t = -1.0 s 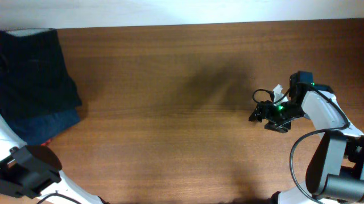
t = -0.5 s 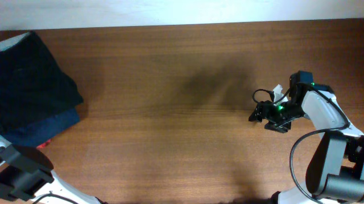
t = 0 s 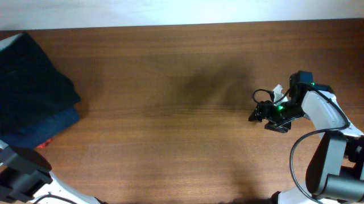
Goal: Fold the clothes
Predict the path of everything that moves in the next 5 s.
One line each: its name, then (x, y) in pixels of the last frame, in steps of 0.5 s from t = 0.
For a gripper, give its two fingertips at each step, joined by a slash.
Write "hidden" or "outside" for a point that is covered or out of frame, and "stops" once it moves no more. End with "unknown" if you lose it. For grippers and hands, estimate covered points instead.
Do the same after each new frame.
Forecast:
dark folded garment: (30, 86) (33, 91) stops
robot's left gripper: outside outside (87, 64)/(115, 61) (107, 98)/(134, 95) (91, 125)/(124, 127) (82, 150)/(119, 153) stops
robot's right gripper: (250, 120)/(265, 127) (249, 119)/(266, 127) (247, 122)/(268, 133) (261, 127)/(287, 136) (278, 154)/(313, 158) (276, 163)/(311, 167) (278, 162)/(314, 167) (292, 144)/(330, 148) (269, 116)/(302, 117) (259, 123)/(289, 123) (259, 123)/(289, 123)

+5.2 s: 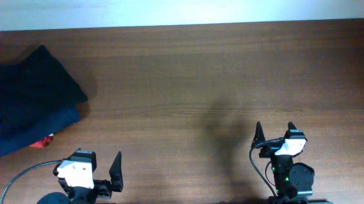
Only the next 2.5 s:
robot's left gripper: (83, 150)/(119, 153) (92, 140)/(123, 140) (96, 129)/(126, 131) stops

